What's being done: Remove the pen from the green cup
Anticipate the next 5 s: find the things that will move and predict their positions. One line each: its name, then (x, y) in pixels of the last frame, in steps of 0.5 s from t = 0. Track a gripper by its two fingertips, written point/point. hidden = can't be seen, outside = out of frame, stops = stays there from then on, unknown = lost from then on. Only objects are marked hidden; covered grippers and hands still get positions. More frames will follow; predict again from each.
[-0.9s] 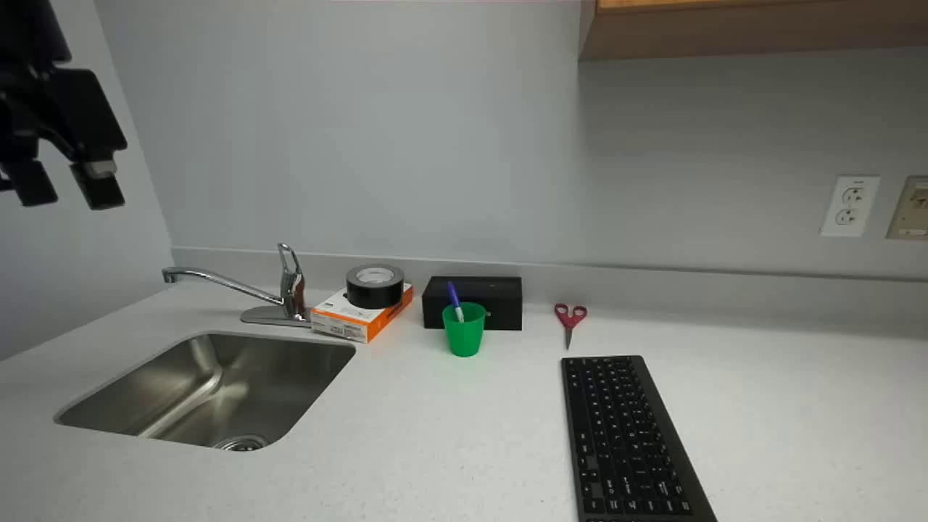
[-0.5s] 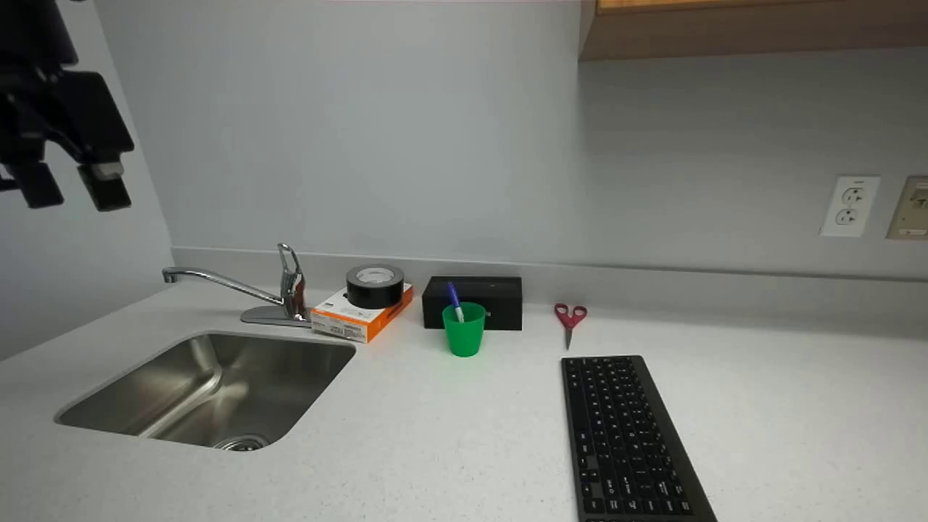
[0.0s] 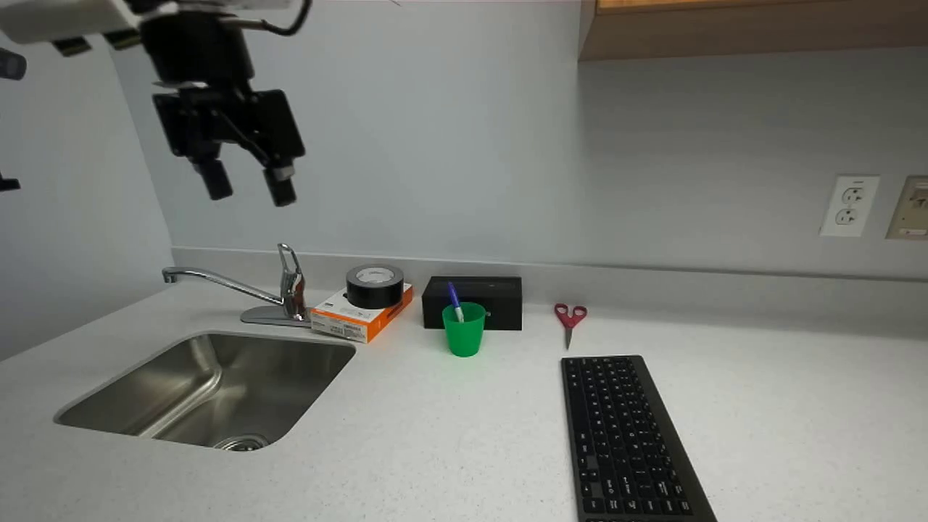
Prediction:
gripper: (282, 200)/(224, 195) (389, 235)/(338, 223) (395, 236)/(344, 224) (449, 256)/(400, 247) (479, 284)/(436, 273) (465, 293)/(422, 279) (457, 305)/(418, 291) (460, 294)/(423, 281) (466, 294)/(429, 280) (470, 297)/(439, 286) (459, 300)/(451, 297)

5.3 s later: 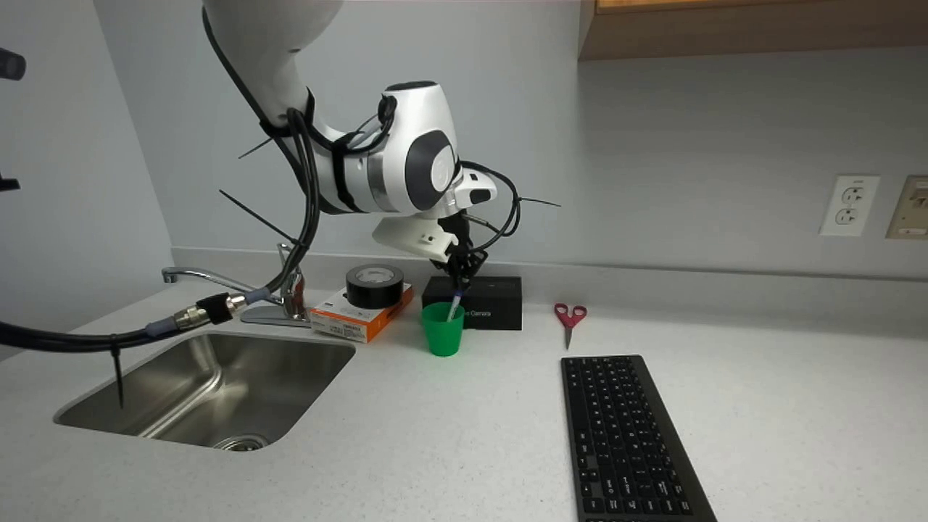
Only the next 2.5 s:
pen with blue cap: (451, 313) (443, 349) (435, 386) (435, 403) (440, 408) (445, 413)
gripper: (464, 290)/(458, 288) (460, 253)/(453, 252) (450, 332)/(442, 330) (457, 381)/(449, 379) (474, 366)/(440, 358) (483, 343)/(436, 333)

